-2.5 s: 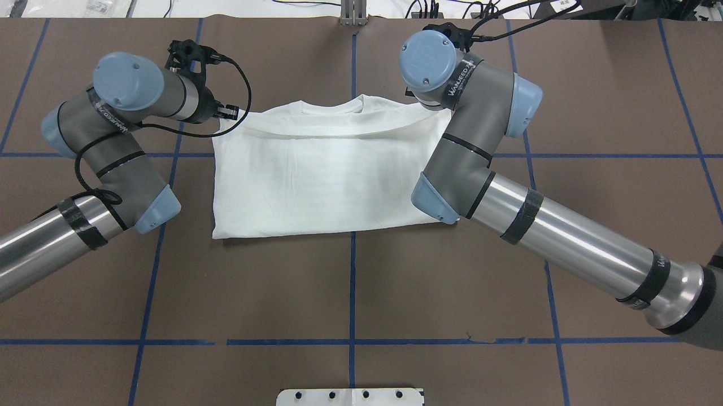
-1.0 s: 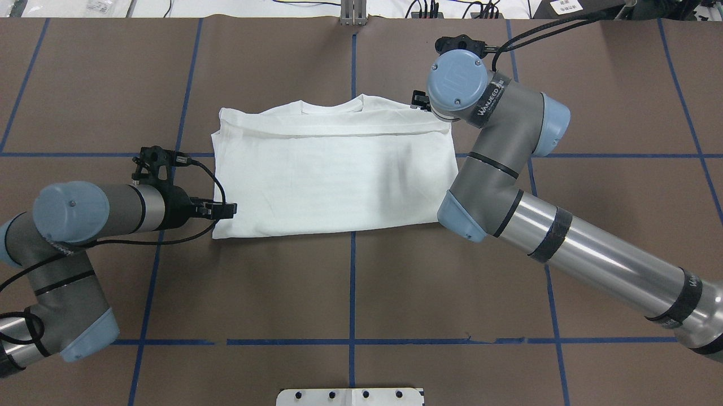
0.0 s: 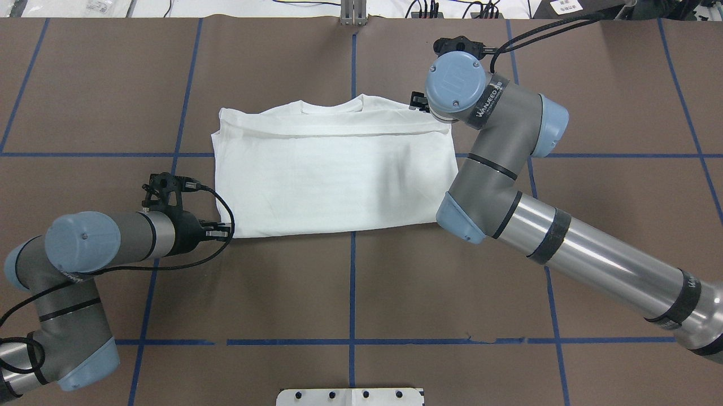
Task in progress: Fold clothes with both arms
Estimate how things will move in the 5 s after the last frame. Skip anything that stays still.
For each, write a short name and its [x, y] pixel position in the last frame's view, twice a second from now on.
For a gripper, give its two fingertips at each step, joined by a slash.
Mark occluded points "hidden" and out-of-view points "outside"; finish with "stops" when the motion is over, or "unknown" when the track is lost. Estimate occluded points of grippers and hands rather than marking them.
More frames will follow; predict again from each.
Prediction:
white T-shirt: [334, 169] [309, 170] [284, 168] [270, 150] [267, 143] [267, 143] [267, 143] [267, 143] [278, 149] [296, 158] [314, 167]
robot's left gripper: [226, 226]/[235, 227] [209, 223]/[211, 223] [154, 148]/[155, 149] [168, 77]/[170, 78] [157, 68]/[179, 78] [142, 72]/[177, 87] stops
robot's right gripper: [426, 109]/[466, 115] [423, 112]/[464, 118] [416, 117]/[456, 123] [401, 125]/[442, 130] [378, 127]/[418, 135] [336, 120]/[370, 128] [333, 127]/[356, 132] [335, 131]/[354, 134] [339, 132]/[350, 133] [356, 134]/[357, 135] [389, 179]/[390, 179]

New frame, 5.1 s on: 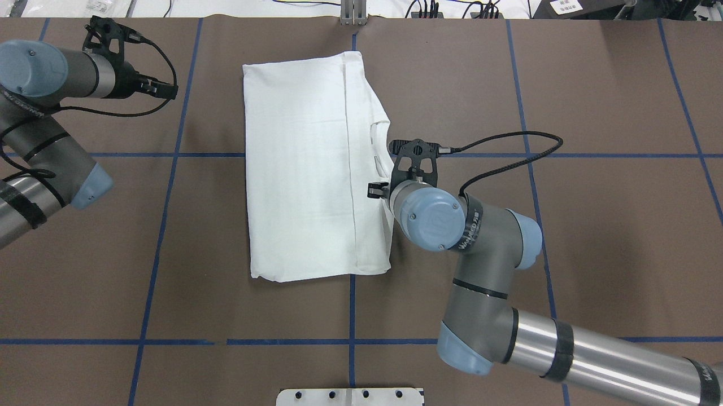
white T-shirt: [316, 168] [329, 181] [337, 188] stops
robot's left gripper: [141, 77]/[177, 90] [142, 77]/[178, 91] [143, 77]/[179, 90] [149, 83]/[184, 97] [147, 90]/[181, 104] stops
robot's right gripper: [392, 186]/[393, 186] [408, 218]/[409, 218] [401, 217]/[421, 218] [370, 202]/[414, 204] [357, 217]/[399, 214] [355, 231]/[396, 226] [361, 240]/[402, 235] [368, 242]/[408, 237] [386, 248]/[427, 242] [427, 261]/[470, 254] [419, 262]/[463, 254]

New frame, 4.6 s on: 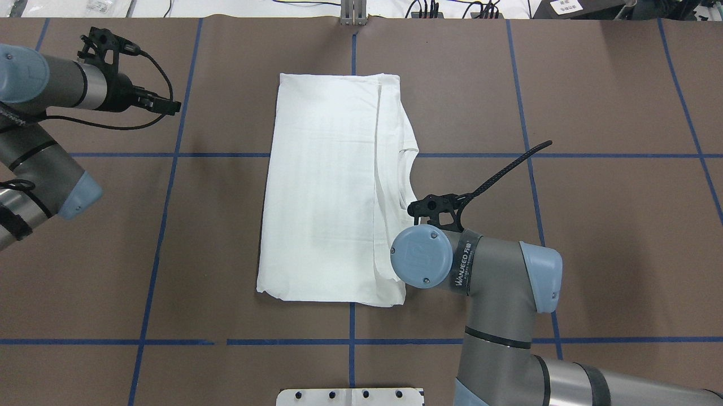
robot's right gripper: [434, 263]/[477, 255] [403, 258]/[447, 251] [365, 253]/[409, 247] [362, 267]/[398, 260] [368, 283]/[391, 277] [371, 293]/[390, 287] [382, 291]/[382, 291] [415, 291]/[415, 291] [438, 298]/[439, 298] [413, 277]/[445, 272] [401, 235]/[444, 226]

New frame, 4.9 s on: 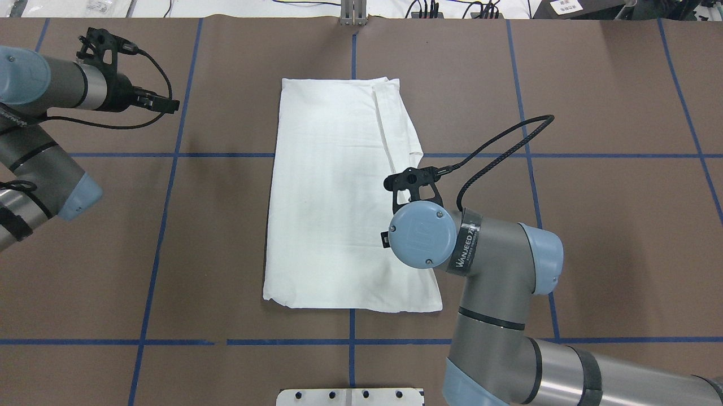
robot's left gripper: [144, 93]/[178, 106] [144, 93]/[178, 106] [144, 93]/[178, 106] [144, 94]/[178, 107] [152, 91]/[186, 102] [179, 133]/[212, 140] [203, 221]/[236, 224] [240, 275]/[275, 276] [257, 280]/[290, 280] [260, 285]/[291, 285] [268, 297]/[294, 297]
robot's right gripper: [401, 238]/[445, 229] [402, 234]/[443, 225] [418, 226]/[459, 216] [472, 189]/[513, 177] [465, 167]/[508, 157] [432, 186]/[477, 186] [405, 241]/[450, 250] [403, 259]/[448, 269] stops

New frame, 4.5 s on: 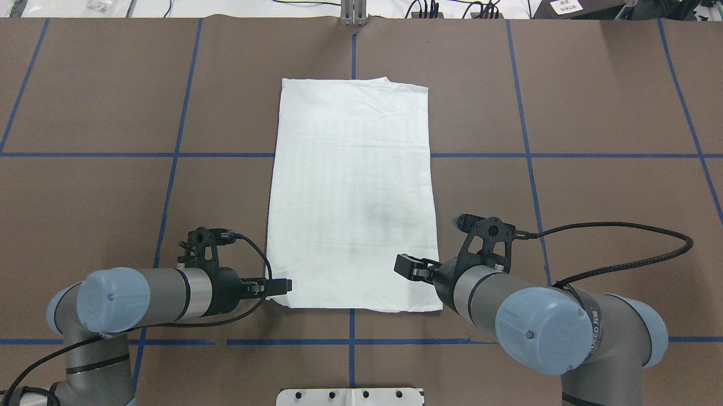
robot's left gripper: [260, 285]/[291, 285] [268, 297]/[294, 298] [276, 299]/[292, 299] [279, 295]/[288, 295] [272, 288]/[286, 288] [257, 285]/[283, 285] [254, 288]/[281, 290] [264, 289]/[288, 290] [281, 287]/[287, 287] stops
robot's right gripper: [404, 260]/[448, 269] [404, 260]/[448, 269] [404, 260]/[449, 269] [404, 260]/[449, 269] [406, 260]/[450, 269] [406, 260]/[450, 269] [406, 261]/[451, 270] [406, 261]/[450, 270] [406, 261]/[451, 271] [404, 272]/[441, 293] [392, 282]/[422, 305]

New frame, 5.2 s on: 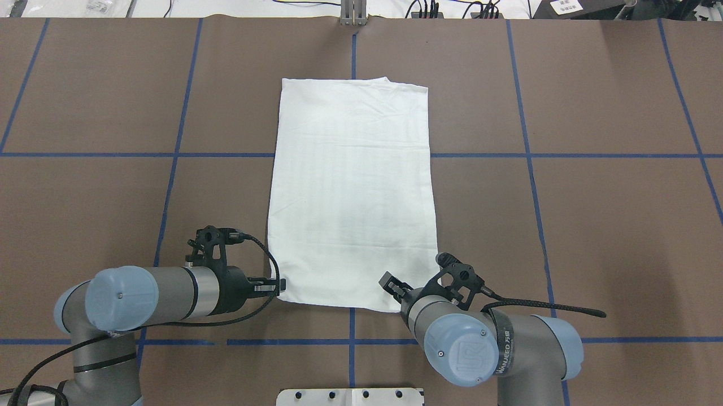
white T-shirt: [352, 196] [352, 196] [352, 196] [352, 196] [352, 196] [353, 196] [353, 195] [352, 209] [349, 227] stops
robot's left gripper: [283, 283]/[285, 284] [282, 283]/[285, 283] [282, 283]/[284, 283] [283, 283]/[285, 283] [284, 283]/[286, 283] [284, 283]/[286, 283] [285, 283]/[287, 283] [289, 287]/[292, 287] [276, 306]/[279, 306] [280, 278]/[283, 278] [276, 229]/[279, 229]
robot's right gripper: [391, 283]/[421, 306] [387, 284]/[416, 307] [381, 277]/[403, 295] [385, 278]/[403, 292] [386, 278]/[409, 295] [388, 279]/[409, 296] [398, 286]/[399, 286] [406, 279]/[406, 280] [432, 306]/[433, 307] [407, 273]/[408, 274] [396, 223]/[397, 224]

